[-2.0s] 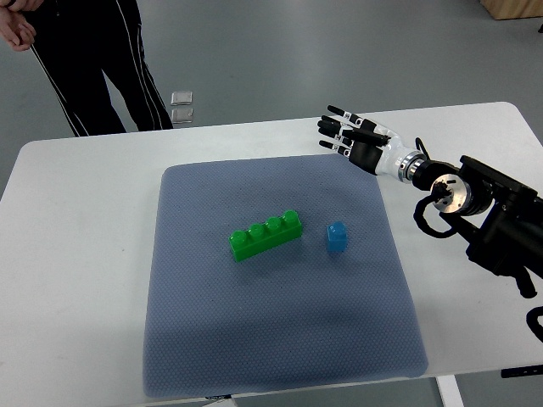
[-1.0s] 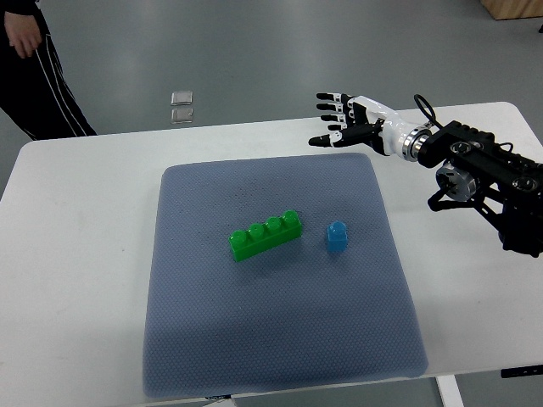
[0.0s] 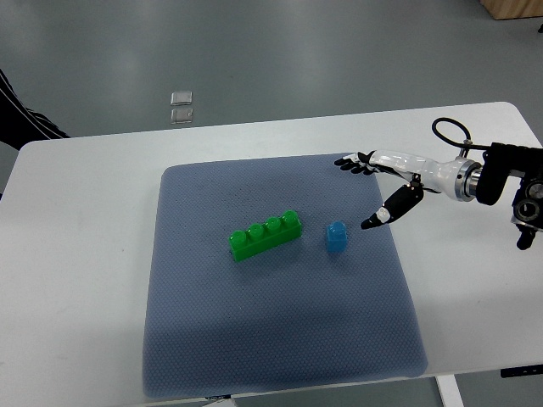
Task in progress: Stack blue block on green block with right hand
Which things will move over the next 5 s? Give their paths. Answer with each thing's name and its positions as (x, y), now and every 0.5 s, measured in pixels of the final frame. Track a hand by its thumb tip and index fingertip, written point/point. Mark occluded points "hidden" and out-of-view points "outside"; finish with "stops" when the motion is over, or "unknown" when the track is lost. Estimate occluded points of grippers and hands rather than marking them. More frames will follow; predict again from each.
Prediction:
right robot hand: (361, 226)/(334, 163) (368, 237)/(337, 174) (351, 247)/(313, 186) (344, 261)/(305, 205) (342, 253)/(307, 207) (344, 248)/(313, 209) (343, 247)/(315, 216) (340, 245)/(316, 223) (341, 246)/(318, 224) (340, 240)/(321, 223) (340, 235)/(324, 222)

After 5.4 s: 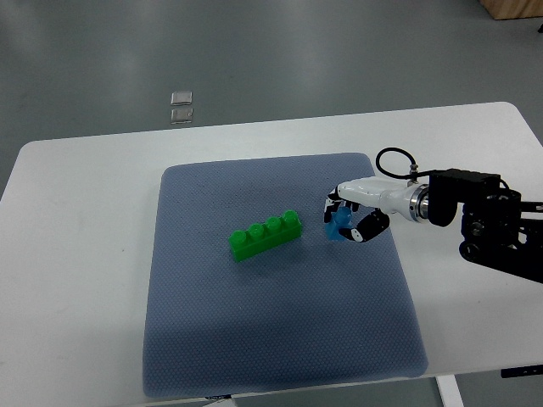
small blue block: (339, 224) (306, 217) (274, 210) (267, 212) (271, 215) (276, 218) (278, 220) (277, 221) (277, 221) (275, 218) (272, 215)
right robot hand: (339, 231)/(327, 220) (307, 224)/(293, 216) (276, 217)/(260, 212) (270, 218)/(253, 214) (273, 222)/(257, 218) (277, 225)/(262, 222) (279, 226)/(264, 223) (279, 228)/(264, 224) (282, 230)/(264, 225) (286, 233)/(263, 223) (289, 235)/(262, 221)

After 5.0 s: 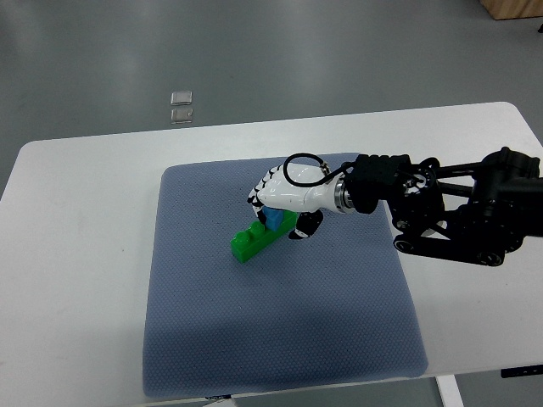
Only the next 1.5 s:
right robot hand: (289, 236)/(262, 221) (269, 205)/(243, 180) (289, 127)/(280, 94) (329, 112)/(332, 86)

